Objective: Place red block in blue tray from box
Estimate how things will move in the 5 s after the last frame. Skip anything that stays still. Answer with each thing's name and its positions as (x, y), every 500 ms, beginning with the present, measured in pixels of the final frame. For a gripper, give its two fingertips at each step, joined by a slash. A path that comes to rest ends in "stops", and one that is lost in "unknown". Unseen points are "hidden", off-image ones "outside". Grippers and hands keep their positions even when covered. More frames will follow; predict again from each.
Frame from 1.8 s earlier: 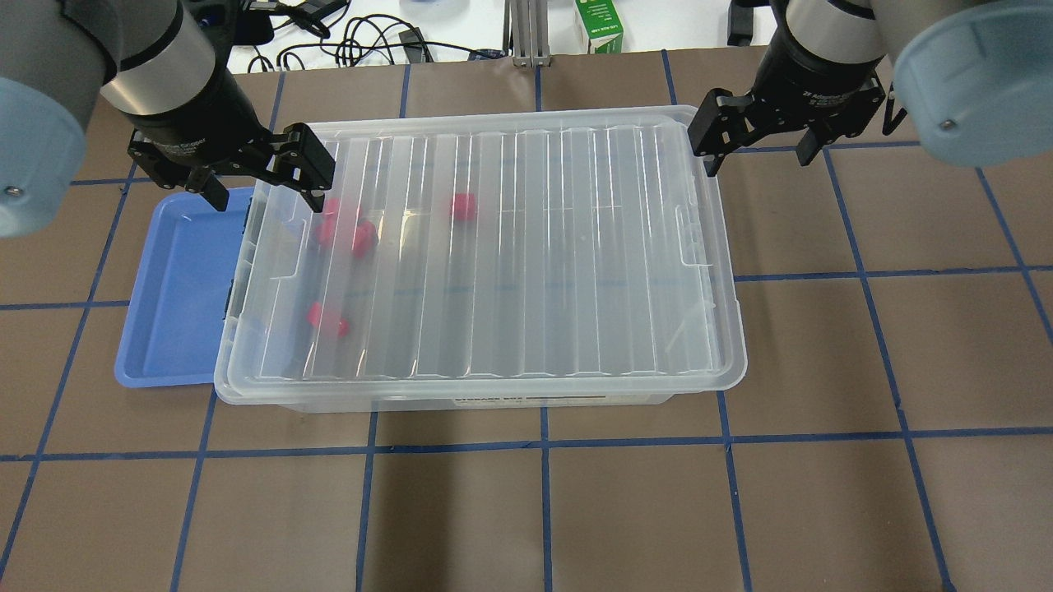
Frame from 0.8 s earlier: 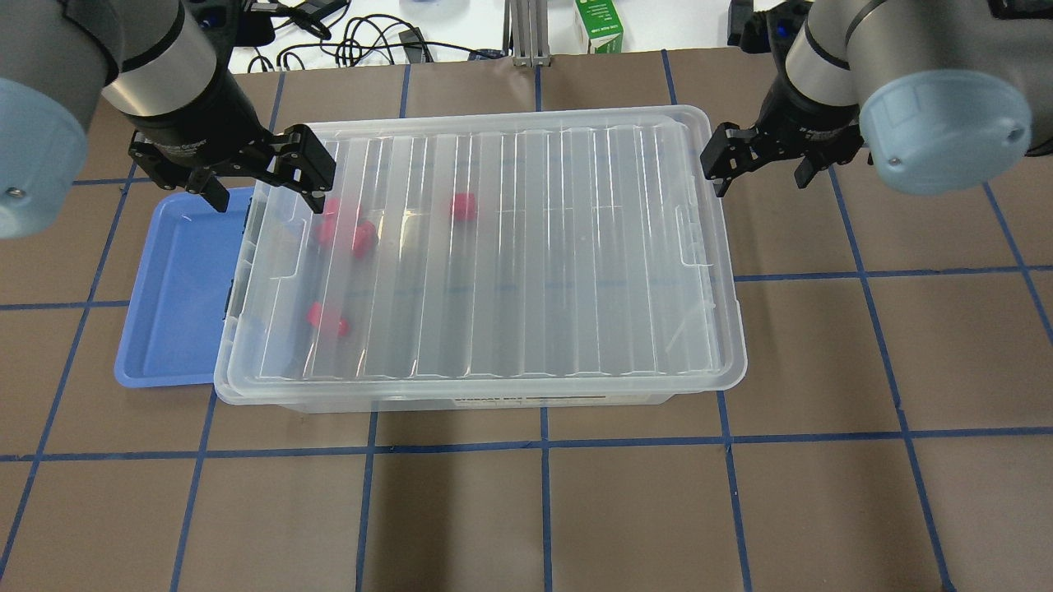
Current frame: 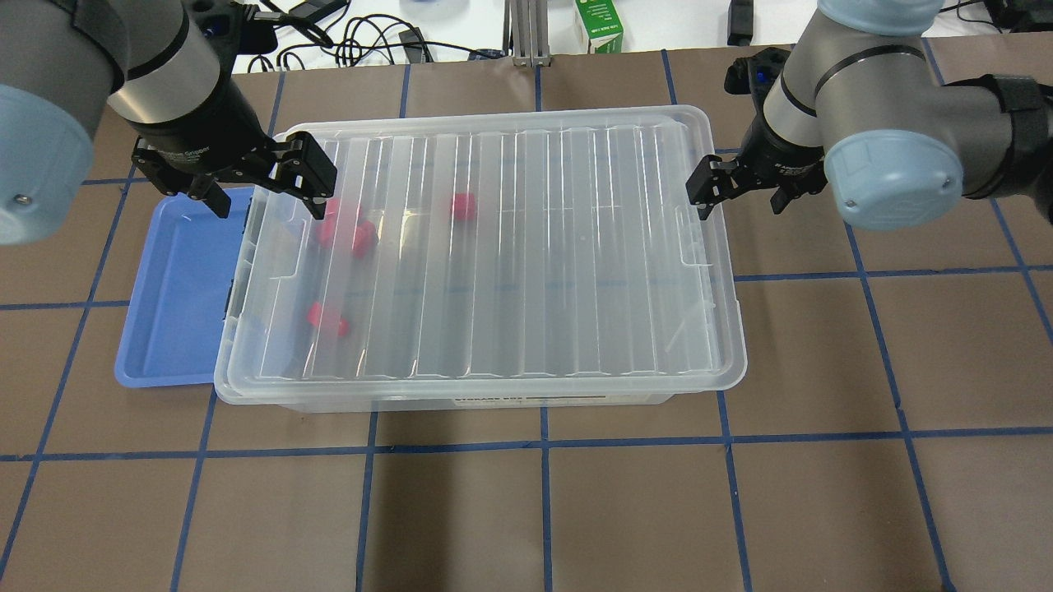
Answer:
clear plastic box lid: (489, 253) (502, 253) (530, 252) (572, 250) (612, 248) (629, 247) stops
robot's left gripper: (232, 211)/(319, 211) (232, 211)/(319, 211) (232, 209)/(319, 209) (233, 208)/(320, 209) (234, 208)/(320, 209) (233, 208)/(320, 209) (234, 209)/(320, 209) (237, 211)/(323, 212) (253, 236)/(334, 238) (255, 282)/(330, 260) (275, 321)/(336, 279)
robot's right gripper: (705, 211)/(772, 206) (718, 214)/(787, 207) (747, 214)/(818, 203) (793, 208)/(866, 196) (825, 208)/(899, 197) (844, 207)/(918, 198) (845, 203)/(920, 193) (825, 150)/(905, 144) (762, 145)/(850, 141) (713, 159)/(800, 154) (709, 169)/(796, 163)

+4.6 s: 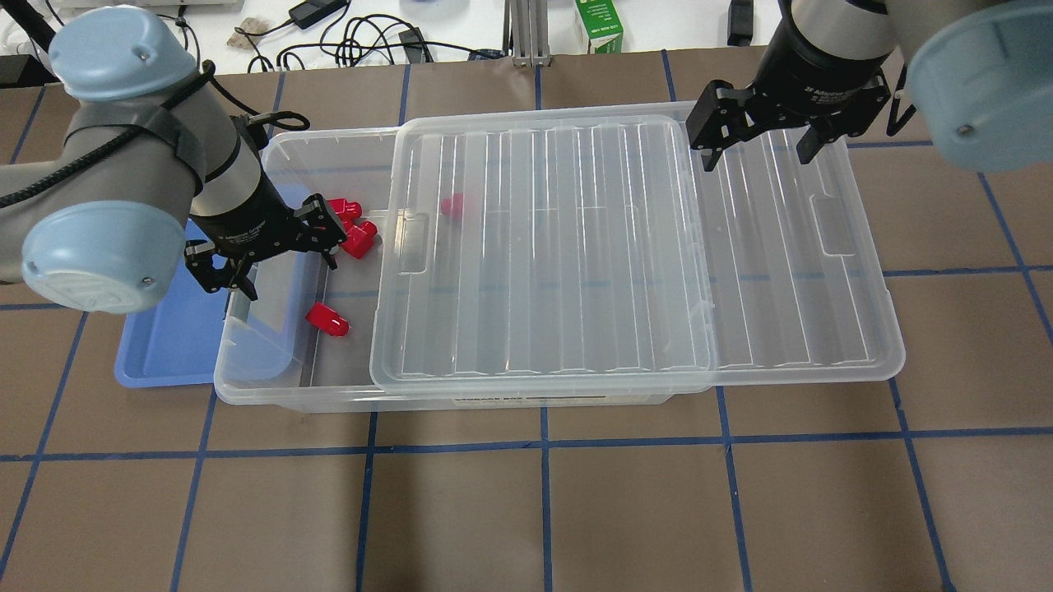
robot's left gripper: (258, 291)/(331, 264) (278, 326)/(337, 283) (291, 340)/(337, 290) (307, 349)/(343, 297) (319, 355)/(349, 302) (326, 351)/(354, 299) (332, 353)/(360, 301) (332, 360)/(360, 308) stops

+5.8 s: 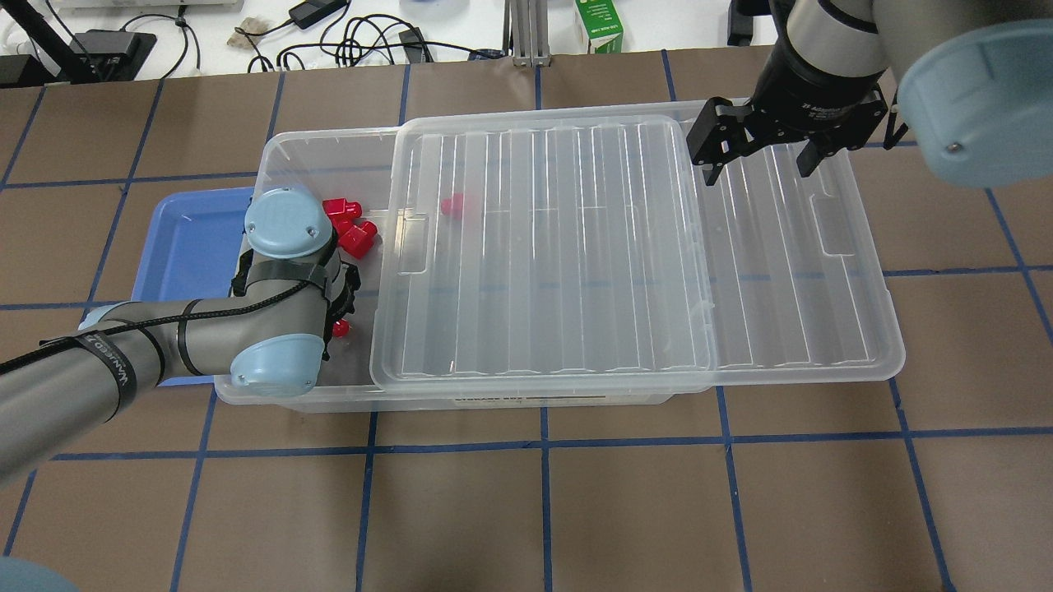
red block: (327, 319) (327, 317) (327, 315) (327, 312) (325, 309) (324, 307) (308, 282) (285, 250) (261, 228) (236, 249) (210, 271)
robot's left gripper: (324, 357)/(348, 310) (333, 342)/(345, 320) (330, 331)/(343, 309) (332, 335)/(345, 314) (334, 332)/(344, 317) (331, 324)/(342, 310) (323, 309)/(335, 294) (305, 270)/(319, 254) (245, 240)/(265, 225) (131, 261)/(152, 249) (177, 285)/(195, 277)
robot's right gripper: (712, 176)/(798, 169) (712, 176)/(798, 169) (712, 176)/(798, 169) (712, 176)/(798, 169) (712, 176)/(798, 169) (712, 176)/(798, 169) (712, 176)/(798, 169) (712, 176)/(798, 169) (737, 168)/(822, 158) (914, 168)/(996, 159) (916, 223)/(988, 216)

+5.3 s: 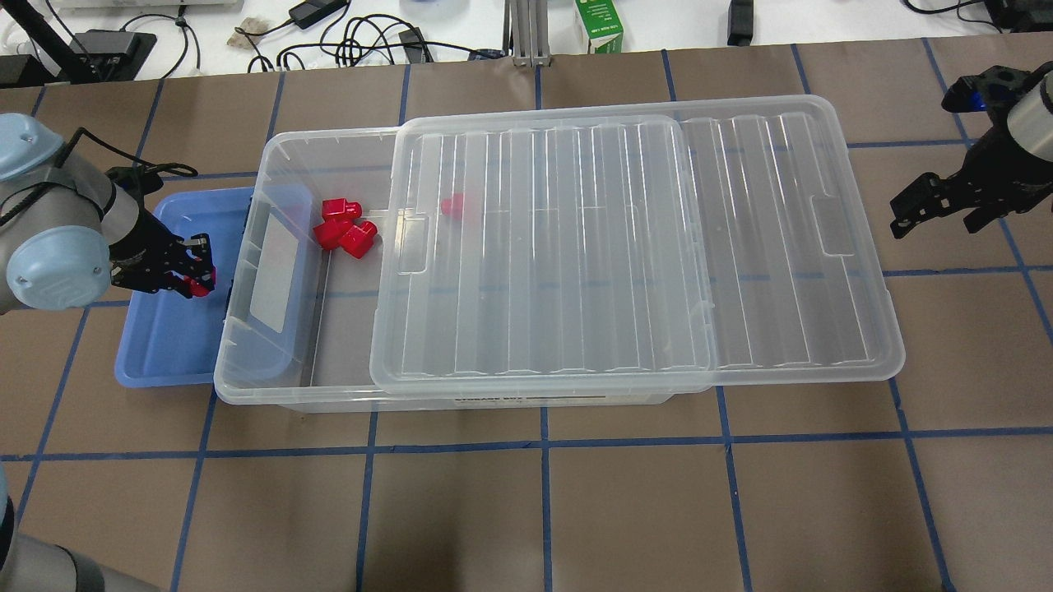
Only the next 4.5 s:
clear plastic box lid: (633, 247) (595, 248) (557, 249) (530, 250) (513, 251) (497, 252) stops
robot's left gripper: (193, 293)/(211, 286) (193, 296)/(222, 288) (145, 263)/(207, 248) (145, 218)/(217, 209) (227, 212)/(304, 212) (260, 221)/(342, 219) (239, 218)/(323, 214) (232, 216)/(319, 212) stops
robot's right gripper: (898, 230)/(967, 225) (850, 225)/(918, 220) (801, 224)/(869, 219) (756, 227)/(823, 218) (737, 221)/(804, 212) (749, 167)/(826, 155) (730, 157)/(819, 145) stops

